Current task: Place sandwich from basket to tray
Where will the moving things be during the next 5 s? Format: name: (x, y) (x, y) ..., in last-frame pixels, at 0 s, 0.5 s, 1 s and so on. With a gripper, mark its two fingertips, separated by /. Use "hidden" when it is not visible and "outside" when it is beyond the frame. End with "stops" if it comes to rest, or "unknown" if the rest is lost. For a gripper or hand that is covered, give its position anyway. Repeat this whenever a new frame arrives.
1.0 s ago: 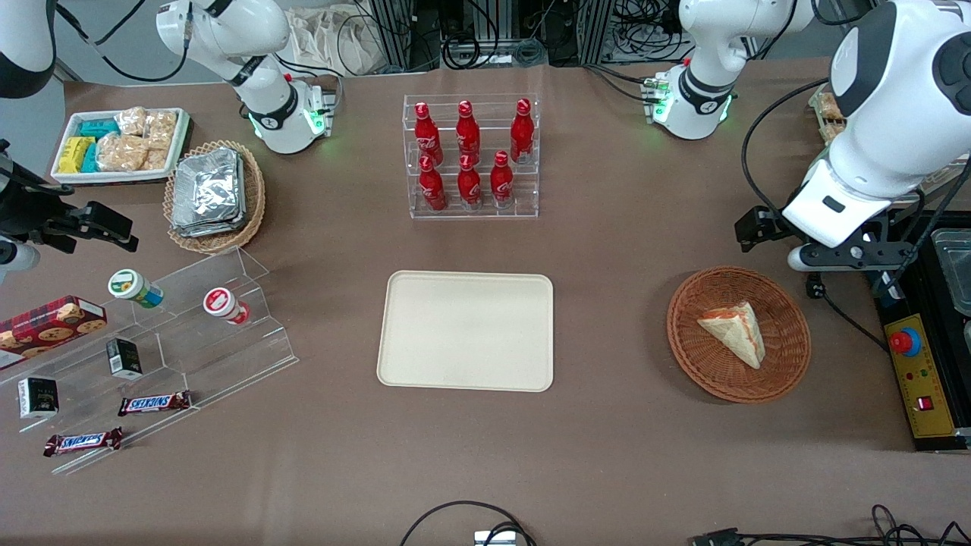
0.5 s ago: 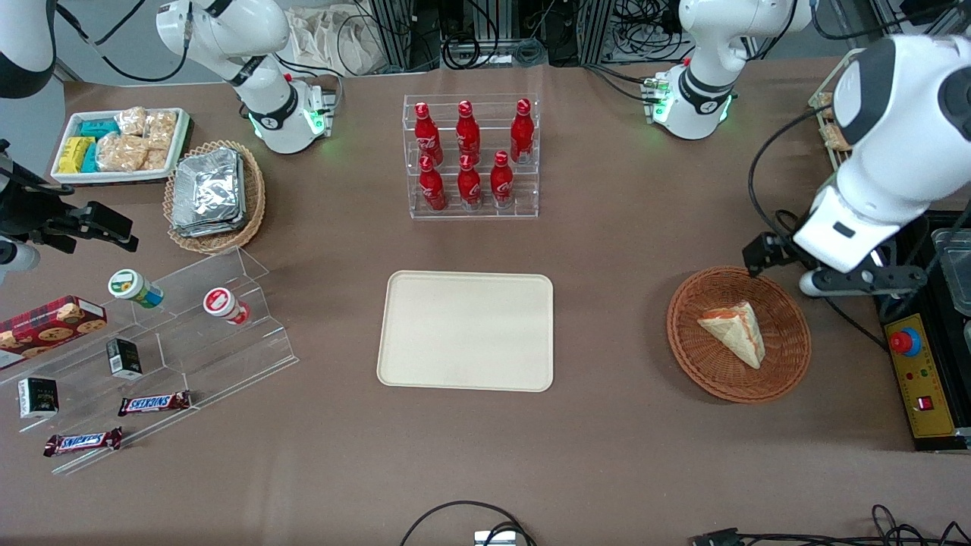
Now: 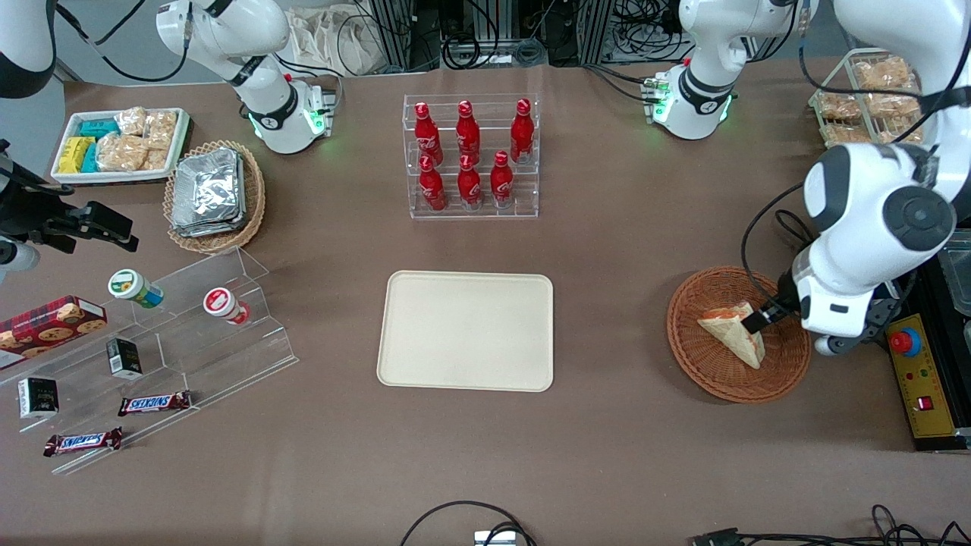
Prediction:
triangular sandwich: (734, 332) (734, 332) (734, 332) (734, 332) (739, 312) (664, 302) (571, 311) (536, 338) stops
gripper: (749, 327)/(786, 301) (733, 332)/(761, 304) (728, 335)/(754, 307) (729, 330)/(742, 319) (740, 297)/(751, 293) (672, 274)/(683, 274) (572, 288)/(582, 289) (535, 322)/(544, 322) (529, 329)/(540, 329) (509, 331)/(549, 334) (587, 333)/(639, 336)

